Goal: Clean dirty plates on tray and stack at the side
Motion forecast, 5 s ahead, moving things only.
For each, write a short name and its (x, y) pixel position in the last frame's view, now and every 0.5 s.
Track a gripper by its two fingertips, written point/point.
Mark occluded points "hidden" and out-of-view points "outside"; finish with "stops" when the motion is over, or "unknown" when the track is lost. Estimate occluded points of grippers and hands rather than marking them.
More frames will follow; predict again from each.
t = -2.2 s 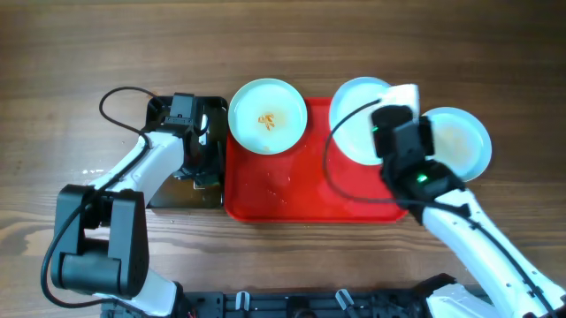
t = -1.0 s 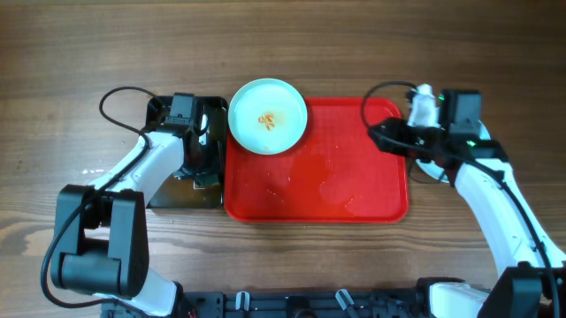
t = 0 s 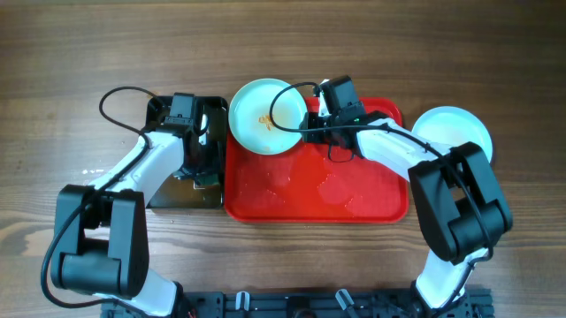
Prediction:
pale green stained plate: (267, 116) (278, 134) (293, 163) stops
green sponge: (206, 171) (206, 171) (207, 170) (213, 160) (242, 142) (294, 150) (304, 165) (287, 164) (244, 157) (212, 158) (209, 166)
robot's left gripper: (199, 169)/(221, 165) (198, 169)/(221, 165) (207, 161)/(214, 160) (210, 158)/(210, 158) (244, 132)/(244, 132) (301, 144)/(302, 144) (303, 162)/(303, 162) (290, 162)/(291, 161) (248, 144)/(248, 144) (207, 161)/(218, 159) (207, 158)/(215, 157)
robot's right gripper: (301, 128)/(312, 129) (314, 144)/(315, 144) (332, 169)/(332, 169) stops

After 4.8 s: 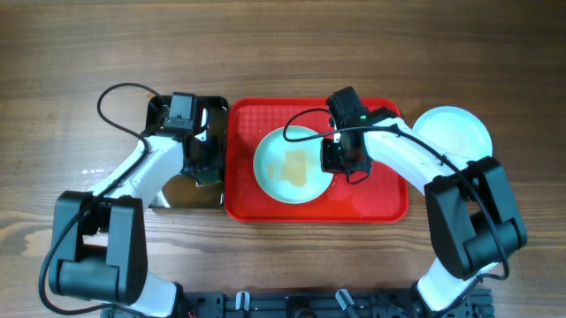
pale green stained plate: (293, 163) (293, 163) (293, 163) (293, 163) (299, 159) (313, 149) (328, 138) (339, 126) (343, 113) (348, 99) (359, 94)
robot's left gripper: (198, 161)/(222, 158) (206, 157)/(215, 156) (202, 180)/(222, 176) (215, 183)/(215, 182) (198, 175)/(215, 173) (216, 181)/(219, 181) (215, 181)/(215, 181) (199, 165)/(201, 165) (200, 163)/(219, 162) stops
robot's right gripper: (332, 168)/(332, 168) (332, 168)/(332, 168) (332, 168)/(332, 168) (332, 168)/(332, 168) (331, 168)/(335, 168) (330, 165)/(331, 165) (354, 132)/(354, 132) (368, 106)/(368, 106) (379, 88)/(379, 88) (378, 83)/(379, 83) (379, 74)/(379, 73)

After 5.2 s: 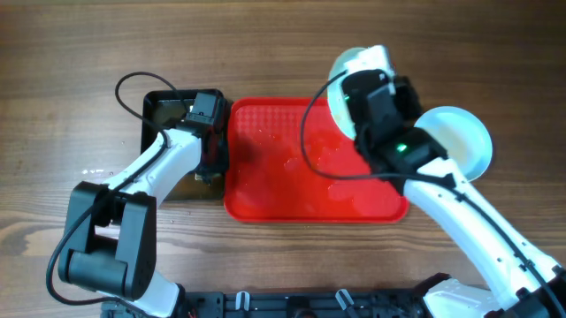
pale green stained plate: (365, 95) (435, 116) (450, 145) stops
robot's left gripper: (200, 163)/(220, 162) (199, 162)/(221, 162) (197, 162)/(221, 162) (199, 144)/(240, 140) (190, 167)/(233, 157) (185, 172)/(232, 168) (186, 173)/(233, 168) (188, 173)/(235, 169) (192, 175)/(238, 171) stops
robot's right gripper: (397, 81)/(398, 81) (487, 127)/(487, 127) (484, 149)/(495, 160) (377, 133)/(413, 139) (372, 139)/(416, 140) (393, 154)/(443, 151) (384, 153)/(431, 152) (394, 159)/(443, 151) (403, 158)/(457, 149) (386, 168)/(434, 157) (386, 168)/(434, 157)

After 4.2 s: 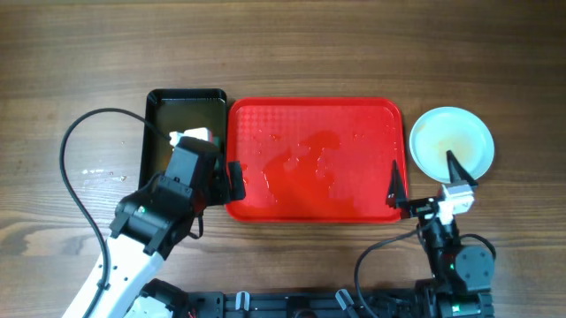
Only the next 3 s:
robot's left gripper: (193, 177)/(239, 172) (193, 177)/(239, 172) (193, 177)/(239, 172) (164, 168)/(208, 160) (149, 161)/(194, 162) (158, 166)/(204, 171) (158, 166)/(204, 171)
robot's right gripper: (393, 162)/(444, 152) (386, 168)/(434, 157) stops

